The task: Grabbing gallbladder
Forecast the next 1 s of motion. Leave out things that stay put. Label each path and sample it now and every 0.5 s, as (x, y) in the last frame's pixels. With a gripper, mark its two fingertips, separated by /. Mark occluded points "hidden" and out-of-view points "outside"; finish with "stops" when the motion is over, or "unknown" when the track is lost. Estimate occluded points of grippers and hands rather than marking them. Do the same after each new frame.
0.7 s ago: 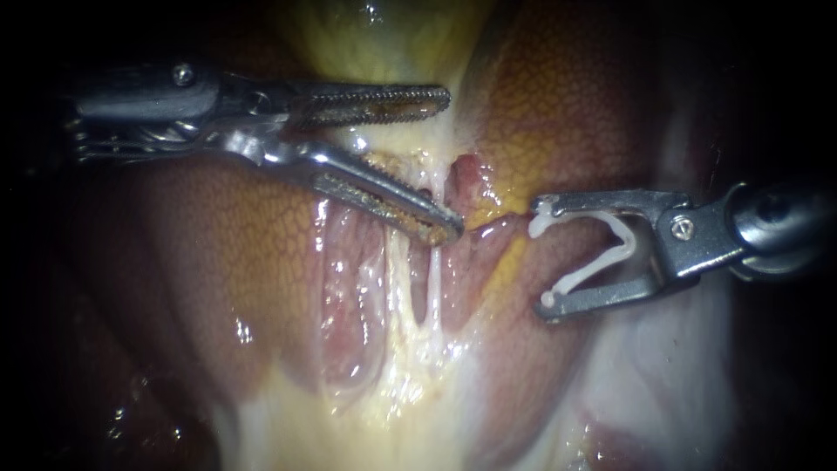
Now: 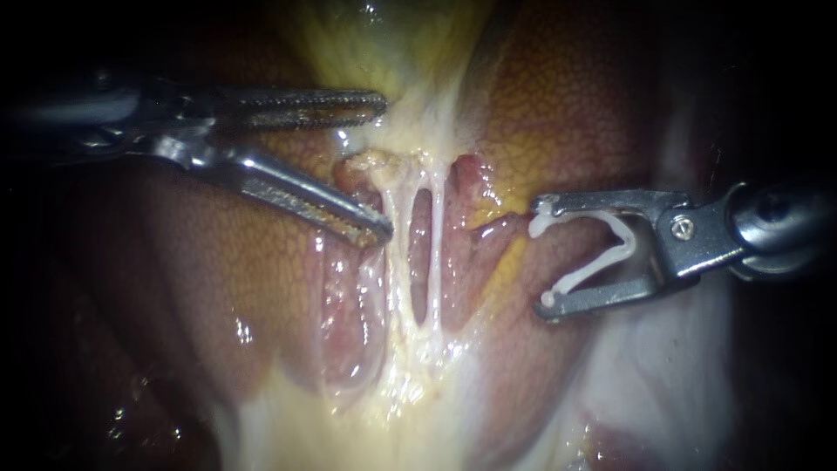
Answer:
left gripper: (386, 105)/(390, 234) (392, 132)/(395, 192) (375, 166)/(374, 177)

